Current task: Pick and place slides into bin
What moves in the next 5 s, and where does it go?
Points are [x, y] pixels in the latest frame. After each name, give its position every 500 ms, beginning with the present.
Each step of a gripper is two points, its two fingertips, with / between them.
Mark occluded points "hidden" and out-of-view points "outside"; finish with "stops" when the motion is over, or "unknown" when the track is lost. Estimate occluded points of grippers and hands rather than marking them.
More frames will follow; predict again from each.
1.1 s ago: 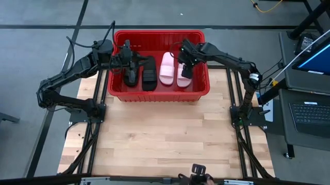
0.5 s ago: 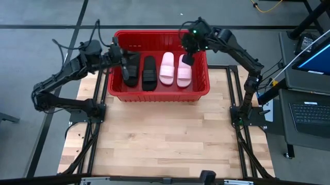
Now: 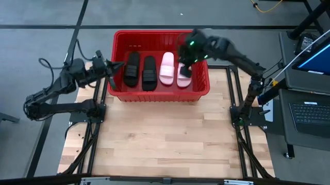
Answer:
robot's left gripper: [125, 61]/[125, 61] [114, 70]/[114, 70] [120, 75]/[120, 75] [126, 82]/[126, 82] [129, 89]/[129, 89] [129, 90]/[129, 90] [129, 92]/[129, 92] [130, 95]/[130, 95] [131, 100]/[131, 100] stops
robot's right gripper: [177, 62]/[177, 62] [168, 75]/[168, 75] [194, 75]/[194, 75] [202, 80]/[202, 79] [202, 79]/[202, 79] [202, 79]/[202, 79] [205, 81]/[205, 81] [208, 81]/[208, 81] [208, 81]/[208, 81] [208, 81]/[208, 81] [212, 84]/[212, 84]

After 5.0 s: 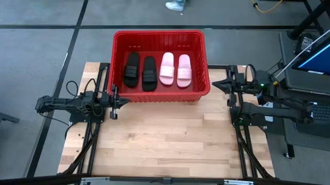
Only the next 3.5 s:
robot's right gripper: [212, 84]/[212, 84] [216, 95]/[216, 95] [207, 101]/[207, 101] [211, 111]/[211, 110] [210, 113]/[210, 113] [208, 104]/[208, 103] stops

